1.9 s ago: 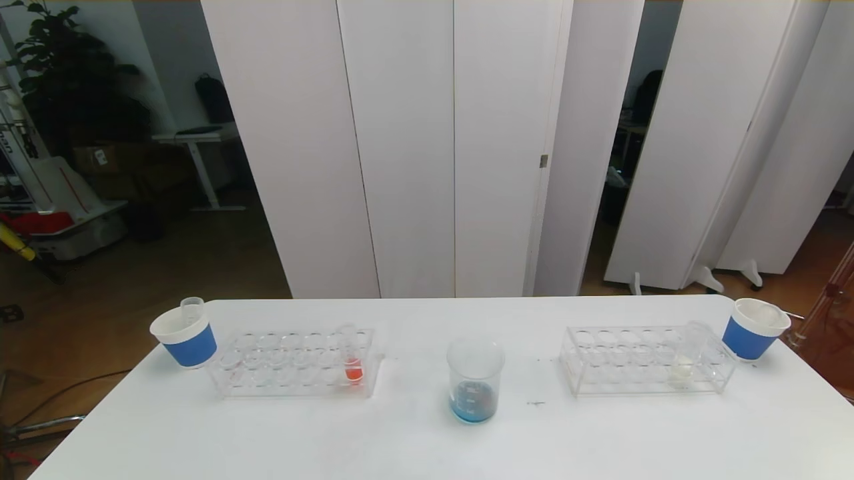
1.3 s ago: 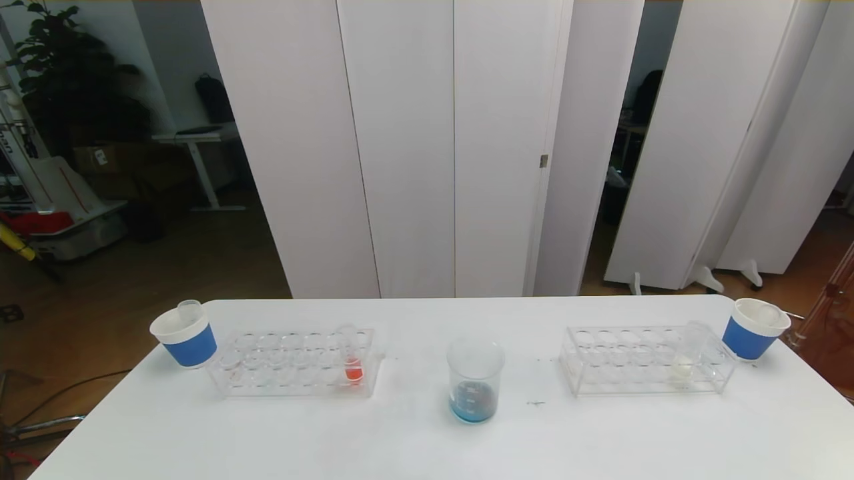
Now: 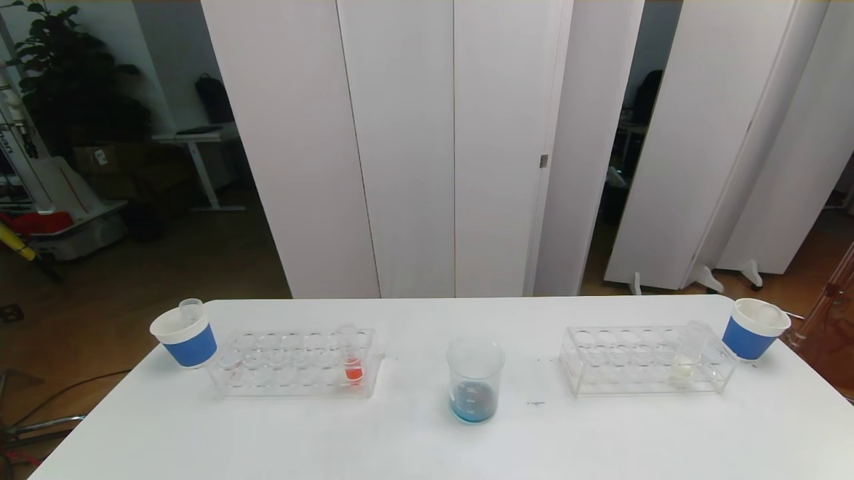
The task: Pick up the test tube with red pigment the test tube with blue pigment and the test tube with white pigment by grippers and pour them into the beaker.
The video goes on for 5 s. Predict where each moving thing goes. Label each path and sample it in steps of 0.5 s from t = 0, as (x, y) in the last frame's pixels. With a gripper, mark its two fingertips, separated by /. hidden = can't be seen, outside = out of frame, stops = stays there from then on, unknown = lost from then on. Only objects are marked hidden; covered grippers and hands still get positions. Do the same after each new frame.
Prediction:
black robot gripper: outside outside outside outside (5, 179)/(84, 188) (149, 274)/(238, 286) (221, 308)/(299, 321) (268, 319)/(340, 331) (282, 327)/(352, 335) (305, 333)/(376, 338) (315, 337)/(381, 343)

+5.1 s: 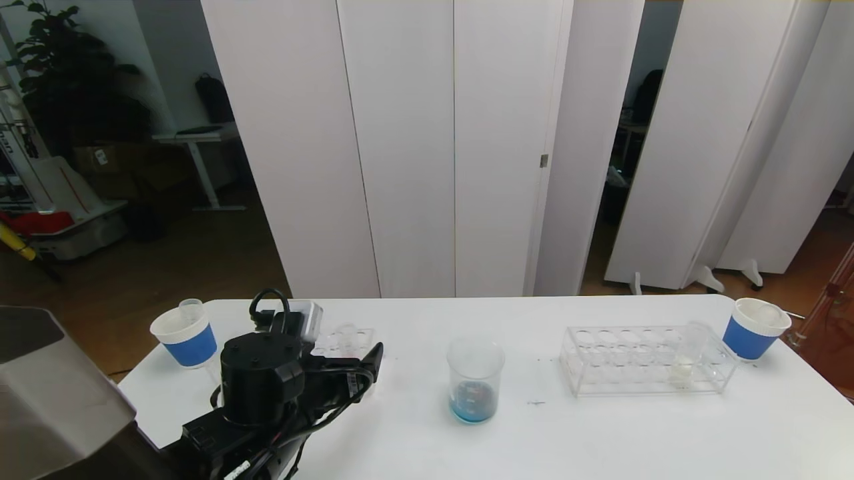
test tube with red pigment: (351, 357) (351, 357) (350, 357) (349, 356) (348, 356) (348, 355) (347, 353) (342, 336) (341, 315) (353, 292) (372, 286)
black robot gripper: (316, 337)/(382, 344) (318, 330)/(380, 334) (322, 331)/(375, 332) (327, 333)/(369, 331) (332, 335)/(363, 329) (331, 333)/(362, 328) (330, 332)/(362, 327) (324, 313)/(357, 307) (323, 290)/(359, 285) (341, 264)/(378, 265) (366, 254)/(402, 264)

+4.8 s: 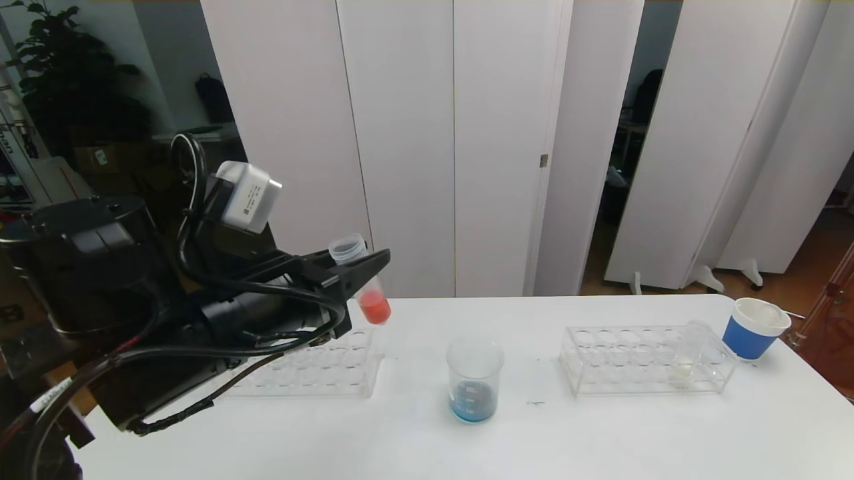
test tube with red pigment: (360, 279) (391, 296) (424, 288) (441, 280) (455, 273) stops
black robot gripper: (351, 248)/(390, 253) (388, 262)/(421, 278) (428, 259)/(454, 280) (450, 255)/(468, 279) (470, 253)/(480, 279) (471, 256)/(479, 281) (472, 260)/(478, 284) (473, 263)/(478, 285) stops

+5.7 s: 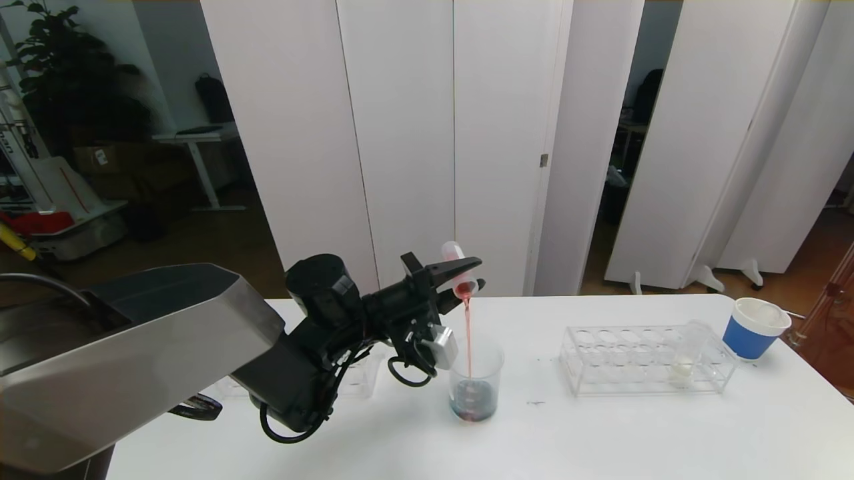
test tube with red pigment: (459, 271) (461, 269) (463, 268) (463, 266) (458, 261) (433, 242) (420, 241) hidden hidden hidden hidden
black robot gripper: (480, 260)/(484, 283) (483, 260)/(486, 282) (485, 259)/(488, 281) (486, 257)/(489, 279) (479, 251)/(483, 273) (448, 222)/(458, 246) (414, 216)/(431, 237) (378, 221)/(404, 231) (329, 227)/(362, 234) (296, 237)/(331, 243) (248, 226)/(282, 232)

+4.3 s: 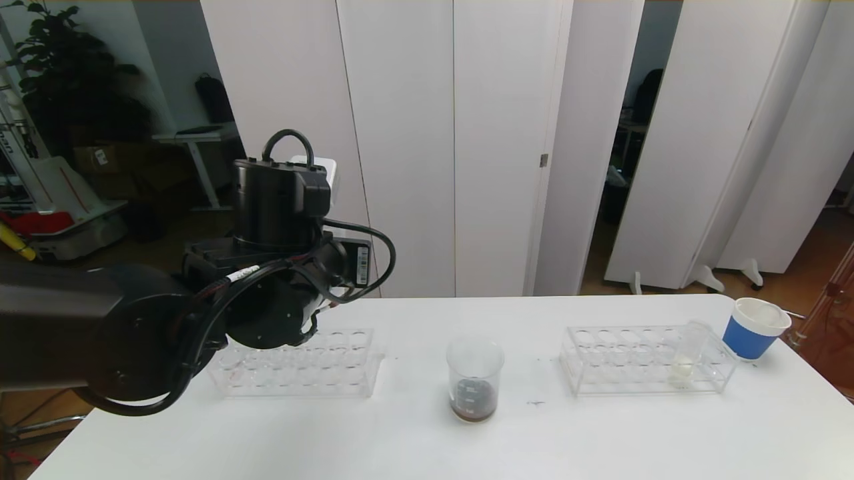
black robot gripper: (311, 240)/(346, 247) (266, 230)/(301, 237) (191, 217)/(226, 223) (125, 221)/(161, 222) (113, 243)/(147, 240) (134, 266)/(166, 262) (155, 289)/(185, 284) (149, 293)/(190, 282) (143, 296)/(194, 280) (134, 296)/(195, 276) (111, 282)/(180, 263)

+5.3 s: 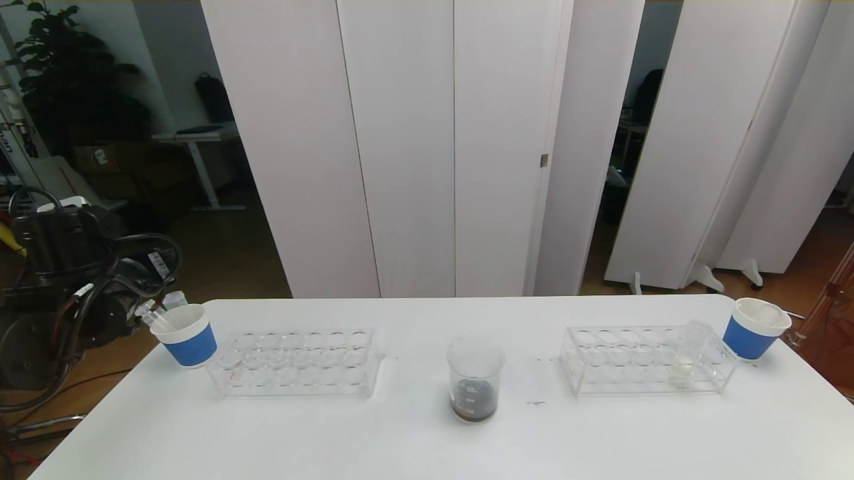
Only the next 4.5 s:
black robot gripper: (96, 273)/(171, 255) (33, 261)/(115, 247) (3, 290)/(40, 289) outside outside outside outside outside outside outside

